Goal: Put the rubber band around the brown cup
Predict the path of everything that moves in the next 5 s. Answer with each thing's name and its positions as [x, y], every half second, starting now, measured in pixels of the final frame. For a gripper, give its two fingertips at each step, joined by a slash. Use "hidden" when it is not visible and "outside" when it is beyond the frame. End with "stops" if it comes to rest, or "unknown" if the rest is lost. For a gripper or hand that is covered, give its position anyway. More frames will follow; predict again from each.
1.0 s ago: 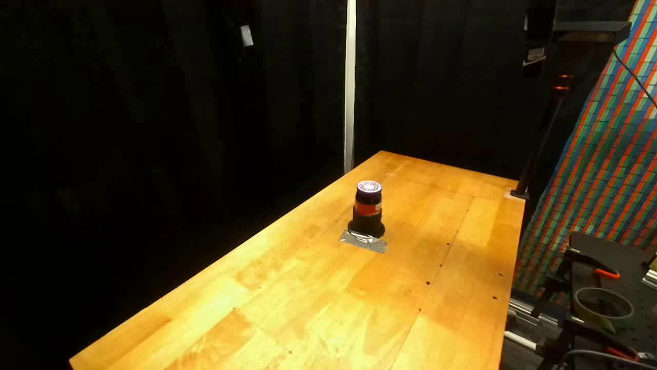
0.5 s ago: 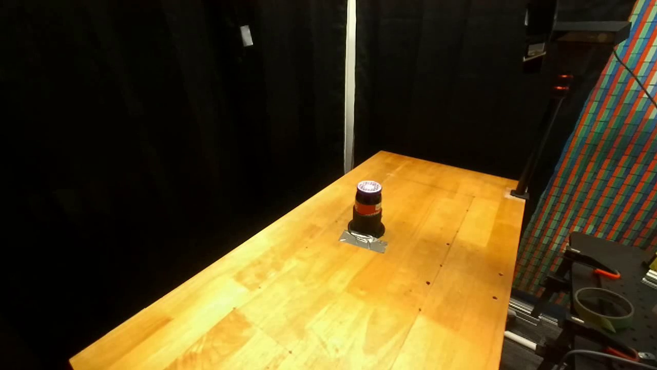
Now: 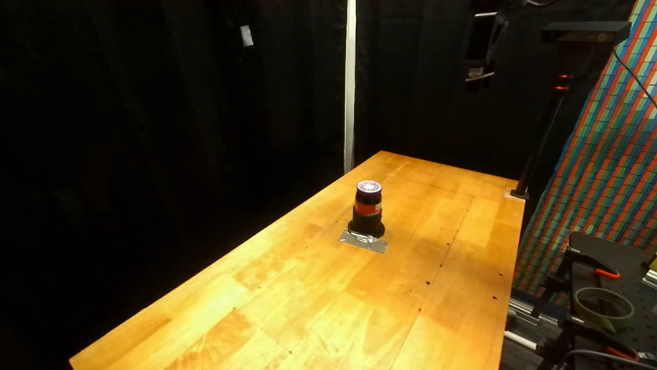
rubber band: [479, 76] [413, 119] [382, 150] [369, 169] [364, 179] [363, 185] [363, 189] [364, 189] [364, 190] [370, 192] [374, 194]
gripper: [482, 86]/[472, 92] [413, 124]/[394, 134] [390, 151]/[371, 163] [377, 169]/[359, 180] [373, 178]/[354, 189] [371, 185]/[353, 196] [372, 190]/[354, 201] [372, 188]/[352, 198] [370, 187]/[350, 196] [379, 194]/[361, 205] [387, 193]/[370, 205]

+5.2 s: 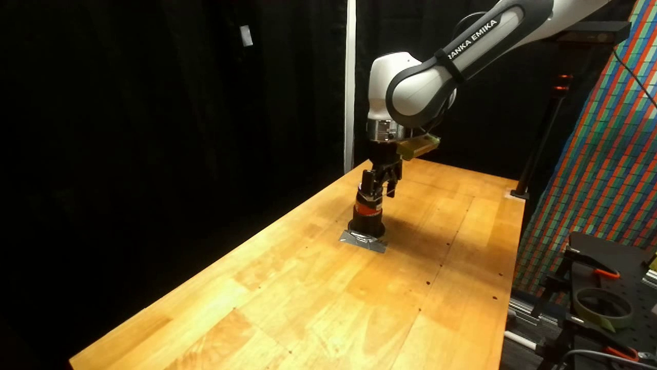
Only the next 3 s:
gripper: [390, 197]/[372, 208] [389, 204]/[378, 212] [387, 206]/[385, 207] [387, 204]/[385, 206] [387, 199]/[385, 200] [389, 194]/[387, 195] [390, 191]/[388, 192]

